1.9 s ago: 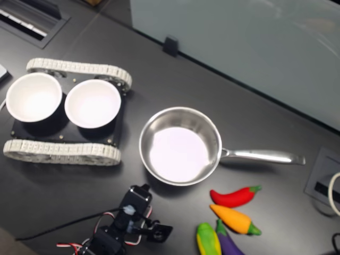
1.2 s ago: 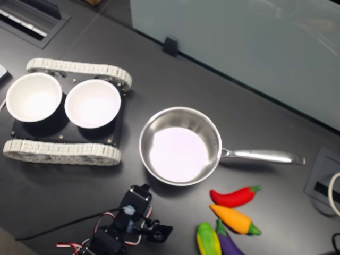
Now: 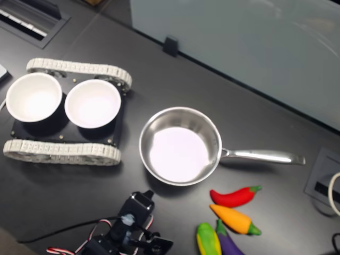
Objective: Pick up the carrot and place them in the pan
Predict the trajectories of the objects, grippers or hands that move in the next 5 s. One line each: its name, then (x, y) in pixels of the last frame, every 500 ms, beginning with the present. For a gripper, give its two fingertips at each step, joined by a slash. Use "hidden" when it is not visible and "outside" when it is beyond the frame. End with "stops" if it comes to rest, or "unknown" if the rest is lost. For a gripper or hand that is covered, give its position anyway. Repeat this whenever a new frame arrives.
robot's right gripper: (156, 188)/(155, 189) (158, 190)/(157, 190) (176, 192)/(175, 192) (197, 195)/(196, 195) (236, 208)/(228, 208) (270, 218)/(244, 217) (280, 223)/(244, 222) (280, 225)/(242, 225) (279, 227)/(241, 229) (281, 227)/(242, 231) (271, 227)/(234, 233)

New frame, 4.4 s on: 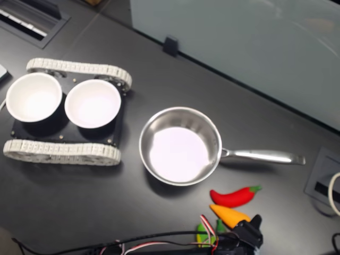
orange toy carrot: (235, 220) (235, 220) (235, 220) (235, 220) (236, 220) (236, 220) (241, 219) (247, 211) (246, 198) (241, 182) (209, 148)
robot's right gripper: (281, 228)/(242, 232) (272, 226)/(235, 232) (265, 224)/(230, 231) (256, 219)/(223, 227) (241, 222)/(224, 226) (232, 224)/(229, 225) (241, 222)/(237, 222) (262, 209)/(259, 210) (271, 202)/(268, 202) (253, 173)/(250, 174) (218, 136)/(215, 138)

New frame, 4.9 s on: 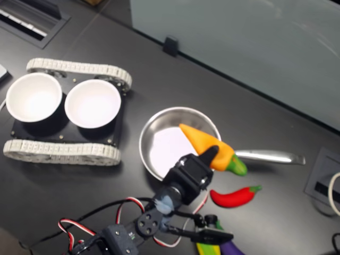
orange toy carrot: (214, 150) (193, 137) (184, 138) (179, 139) (184, 141) (185, 147) (186, 148) (180, 152) stops
robot's right gripper: (223, 141)/(220, 142) (200, 128)/(198, 129) (184, 130)/(182, 132) (182, 135)/(180, 137) (199, 126)/(181, 140) (206, 117)/(182, 137) (213, 109)/(181, 135) (191, 120)/(182, 128) (166, 131)/(165, 131) (140, 149)/(140, 150) (134, 170)/(133, 170)

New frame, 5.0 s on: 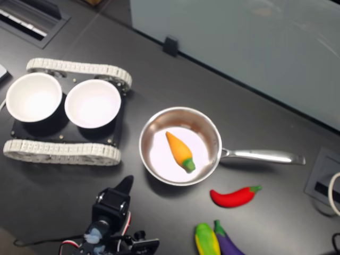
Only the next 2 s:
robot's right gripper: (134, 170)/(133, 170) (138, 177)/(137, 177) (139, 182)/(139, 183) (142, 181)/(141, 182) (144, 182)/(143, 183)

